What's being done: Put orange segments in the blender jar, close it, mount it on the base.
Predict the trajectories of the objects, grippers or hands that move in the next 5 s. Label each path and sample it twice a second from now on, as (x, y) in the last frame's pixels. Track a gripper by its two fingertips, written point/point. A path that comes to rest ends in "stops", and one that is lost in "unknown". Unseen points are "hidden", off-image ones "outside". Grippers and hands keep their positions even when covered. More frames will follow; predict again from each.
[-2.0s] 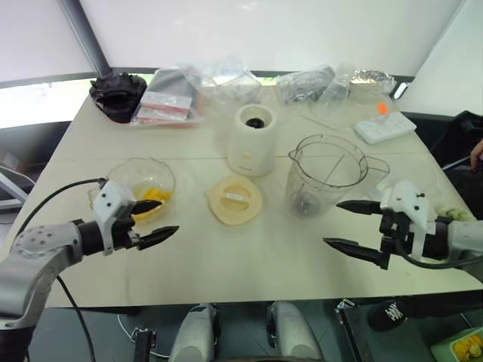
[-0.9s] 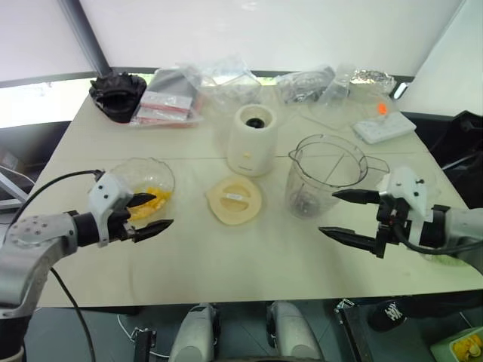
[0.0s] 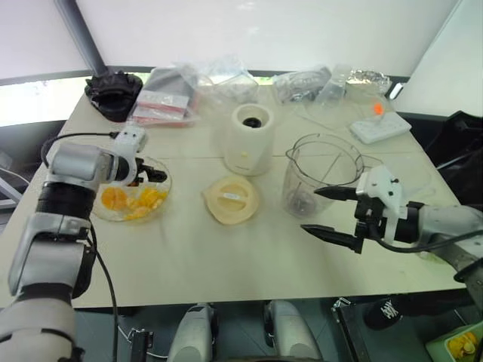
left gripper: (166, 178)/(143, 162) (166, 191)/(144, 176) (170, 191)/(148, 176) (166, 195)/(147, 179) (162, 194)/(148, 183) (158, 194)/(145, 184) (155, 192)/(141, 183) (152, 190)/(139, 180) (155, 175)/(141, 162) (164, 189)/(146, 171) (165, 200)/(148, 182)
right gripper: (300, 225)/(314, 192) (300, 228)/(313, 195) (300, 228)/(314, 194) (300, 227)/(315, 193) (301, 227)/(315, 193) (300, 226)/(314, 193) (297, 227)/(311, 194) (294, 225)/(308, 192) (294, 228)/(306, 195) stops

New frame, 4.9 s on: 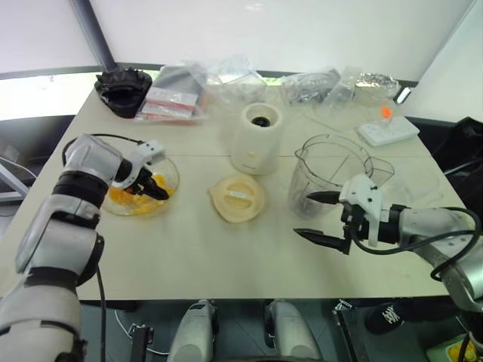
left gripper: (168, 198)/(149, 180) (149, 208)/(144, 191) (150, 209)/(150, 195) (151, 209)/(152, 195) (149, 210)/(150, 196) (152, 207)/(150, 196) (154, 204)/(151, 196) (156, 196)/(151, 191) (153, 183)/(146, 178) (157, 184)/(153, 176) (147, 192)/(143, 183)
right gripper: (293, 229)/(306, 196) (290, 231)/(303, 197) (289, 231)/(303, 198) (289, 230)/(303, 197) (289, 229)/(303, 196) (289, 228)/(303, 195) (288, 227)/(303, 194) (287, 226)/(302, 193) (286, 222)/(300, 191) (283, 225)/(296, 193) (281, 226)/(296, 195)

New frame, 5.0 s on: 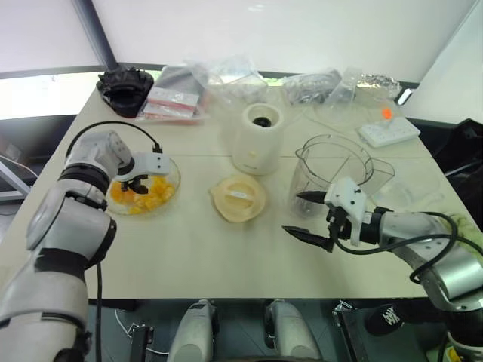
peeled orange half: (121, 194) (121, 194) (121, 194) (121, 194) (121, 194) (121, 194) (122, 195) (123, 194) (125, 188) (124, 184) (124, 184)
left gripper: (147, 192)/(143, 183) (146, 179)/(143, 165) (116, 187)/(118, 170) (121, 189)/(125, 173) (119, 194)/(127, 177) (120, 202)/(128, 185) (123, 205)/(130, 189) (130, 201)/(134, 186) (142, 191)/(138, 175) (149, 183)/(141, 167) (139, 186)/(138, 171)
right gripper: (281, 226)/(296, 195) (278, 225)/(293, 193) (267, 221)/(282, 191) (265, 225)/(282, 195) (265, 225)/(281, 196) (265, 227)/(282, 197) (268, 226)/(285, 196) (269, 225)/(286, 195) stops

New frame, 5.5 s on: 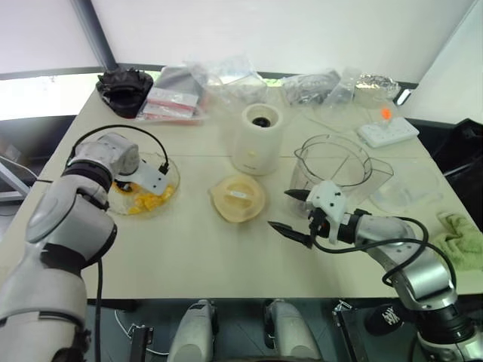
peeled orange half: (125, 184) (123, 184) (123, 184) hidden hidden hidden hidden (201, 101) (296, 76) (325, 117) (328, 167)
left gripper: (129, 190)/(134, 175) (118, 190)/(128, 174) (112, 189)/(125, 174) (117, 191)/(130, 177) (119, 191)/(131, 178) (121, 190)/(131, 179) (125, 179)/(132, 168) (190, 125)/(185, 111) (312, 85)/(297, 72) (341, 128)/(327, 110) (349, 179)/(341, 155)
right gripper: (267, 222)/(284, 192) (263, 221)/(279, 190) (261, 221)/(277, 191) (263, 223)/(279, 193) (263, 223)/(279, 193) (264, 223)/(280, 192) (264, 223)/(280, 193) (267, 226)/(282, 196) (280, 234)/(300, 206) (288, 237)/(312, 211) (293, 239)/(319, 214)

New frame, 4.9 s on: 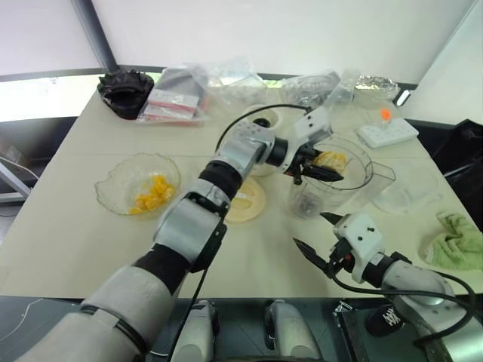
peeled orange half: (330, 164) (317, 197) (314, 205) stops
left gripper: (343, 178)/(332, 155) (361, 155)/(345, 128) (300, 149)/(285, 125) (254, 190)/(243, 168) (275, 226)/(263, 198) (278, 222)/(265, 194) (282, 224)/(267, 196) (283, 225)/(268, 196) (281, 224)/(266, 195) (279, 224)/(263, 195) (277, 223)/(262, 195)
right gripper: (293, 238)/(319, 213) (293, 238)/(319, 214) (315, 235)/(345, 212) (365, 228)/(404, 217) (426, 204)/(463, 210) (431, 201)/(464, 202) (426, 194)/(459, 194) (424, 189)/(454, 186) (423, 189)/(452, 184) (424, 194)/(446, 183) (419, 192)/(439, 179)

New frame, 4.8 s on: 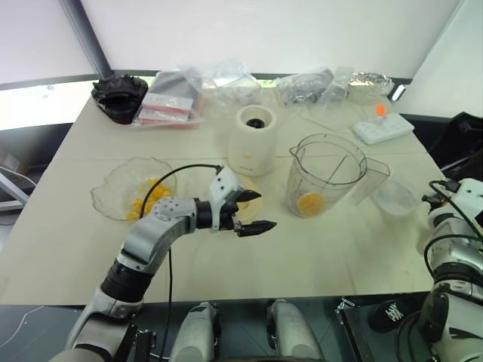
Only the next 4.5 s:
translucent measuring cup: (405, 187) (404, 186) (405, 183) (416, 166) (431, 138) (431, 117) (420, 119) (403, 124) (395, 129) (392, 133)
left gripper: (277, 224)/(262, 195) (277, 222)/(262, 193) (277, 218)/(262, 190) (277, 211)/(261, 183) (282, 198)/(263, 171) stops
right gripper: (424, 197)/(442, 183) (418, 190)/(438, 179) (419, 186)/(439, 178) (433, 172)/(450, 164) (455, 144)/(467, 136) (461, 121)/(473, 109) (456, 107)/(465, 94) (445, 101)/(453, 91) (438, 99)/(446, 94) (435, 101)/(442, 97)

